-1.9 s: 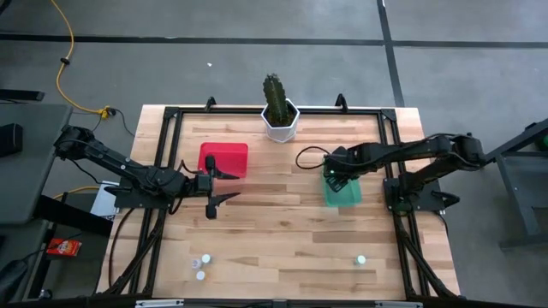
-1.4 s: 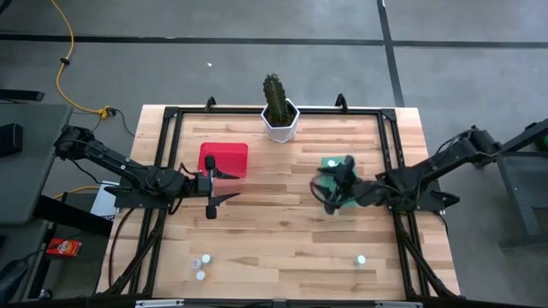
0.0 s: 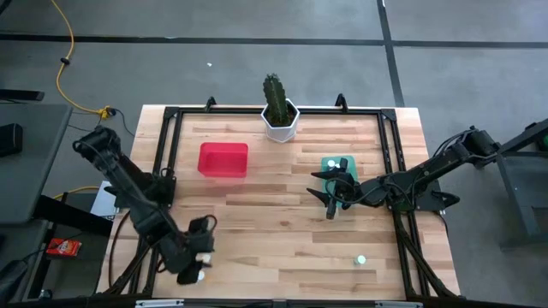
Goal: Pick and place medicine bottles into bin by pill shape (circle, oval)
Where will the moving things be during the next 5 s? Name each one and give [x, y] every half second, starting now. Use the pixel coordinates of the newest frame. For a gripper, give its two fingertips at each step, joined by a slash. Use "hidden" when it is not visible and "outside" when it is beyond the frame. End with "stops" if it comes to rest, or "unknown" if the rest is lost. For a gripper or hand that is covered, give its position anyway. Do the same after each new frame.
orange pill bottle with white cap: [201, 275] hidden hidden hidden hidden hidden [233, 211] [236, 184] [237, 170] [237, 165] [238, 162]
robot's left gripper: [212, 254]/[210, 268] [204, 275]/[200, 290] [204, 271]/[199, 285] [204, 271]/[199, 285] [205, 271]/[200, 283] [205, 277]/[202, 283] [229, 229]/[227, 236] [235, 175]/[235, 182] [235, 163]/[236, 169] stops

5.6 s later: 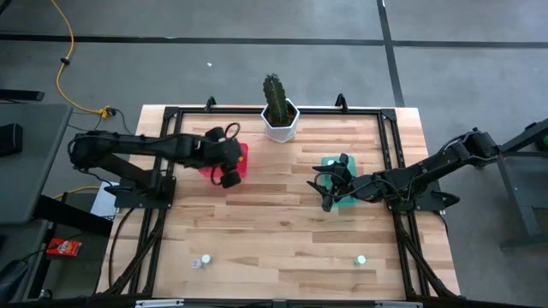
robot's left gripper: [235, 152]/[237, 158] [230, 146]/[233, 151] [234, 151]/[236, 156] [232, 149]/[235, 156] [234, 140]/[238, 147] [247, 171]/[247, 181] [239, 183]/[239, 194] stops
robot's right gripper: [306, 181]/[312, 168] [307, 180]/[312, 168] [307, 180]/[312, 168] [307, 180]/[312, 168] [307, 180]/[312, 168] [307, 180]/[312, 168] [307, 180]/[312, 168] [307, 181]/[312, 169] [306, 184]/[310, 172] [305, 194]/[307, 181] [305, 198]/[306, 185]

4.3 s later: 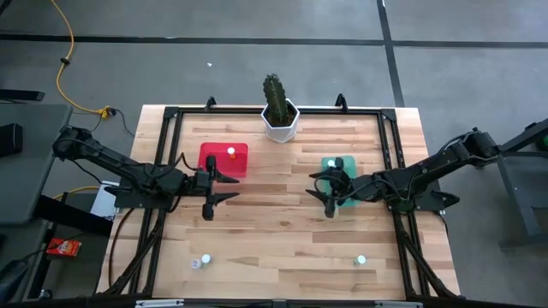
green pill bottle with white cap: [360, 260] [360, 260] [360, 260] [360, 260] [360, 260] [360, 260] hidden hidden hidden hidden [279, 194]
robot's right gripper: [305, 190]/[309, 176] [305, 198]/[306, 184] [305, 201]/[306, 187] [323, 245]/[321, 232] [357, 275]/[364, 263] [357, 268]/[365, 256] [353, 264]/[361, 253] [352, 263]/[361, 253] [353, 262]/[361, 254] [345, 255]/[348, 251] [283, 196]/[284, 190]

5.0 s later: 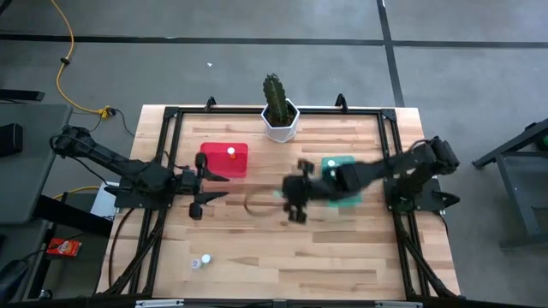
green pill bottle with white cap: [279, 194] hidden [241, 163] [243, 164] [243, 165] hidden hidden hidden [232, 171] stops
robot's left gripper: [229, 181]/[229, 192] [218, 170]/[219, 180] [220, 172]/[221, 183] [222, 172]/[223, 182] stops
robot's right gripper: [283, 196]/[284, 190] [254, 167]/[255, 161] [244, 164]/[244, 159] [249, 168]/[250, 163] [248, 169]/[250, 162] [245, 169]/[246, 162] [245, 170]/[246, 164] [245, 170]/[247, 161] [253, 174]/[255, 162] [273, 187]/[275, 174] [275, 204]/[275, 189]

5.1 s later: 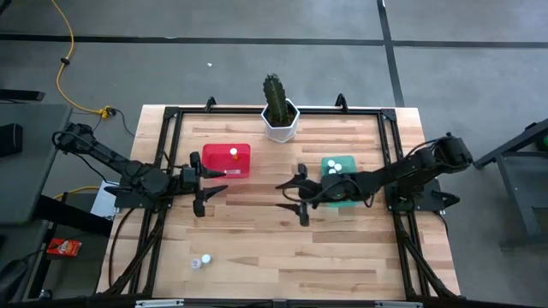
clear pill bottle with white cap: [206, 259] [206, 259] [206, 259] [206, 259] hidden hidden hidden hidden hidden [237, 216] [258, 215]
robot's left gripper: [227, 175]/[228, 185] [231, 179]/[233, 189] [232, 211]/[231, 222] [216, 250]/[213, 262] [212, 250]/[210, 266] [211, 250]/[208, 266] [209, 249]/[207, 264] [210, 256]/[207, 264] [214, 253]/[212, 260] [239, 213]/[238, 219] [258, 210]/[257, 217]
robot's right gripper: [275, 204]/[275, 189] [275, 204]/[276, 189] [276, 204]/[276, 189] [277, 205]/[277, 190] [277, 205]/[277, 190] [277, 205]/[277, 190] [277, 204]/[277, 189] [277, 204]/[278, 189] [277, 204]/[278, 189] [279, 205]/[278, 190] [287, 214]/[286, 198]

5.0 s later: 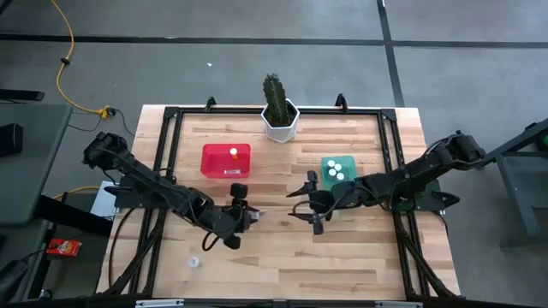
clear pill bottle with white cap: [258, 215] [290, 204] hidden [327, 188] [327, 189] [327, 189] [327, 189] hidden hidden hidden hidden
robot's left gripper: [258, 210]/[257, 217] [289, 200]/[288, 207] [326, 191]/[326, 198] [327, 189]/[327, 195] [326, 188]/[326, 195] [324, 185]/[325, 197] [305, 166]/[306, 180] [258, 186]/[257, 200] [239, 200]/[236, 216] stops

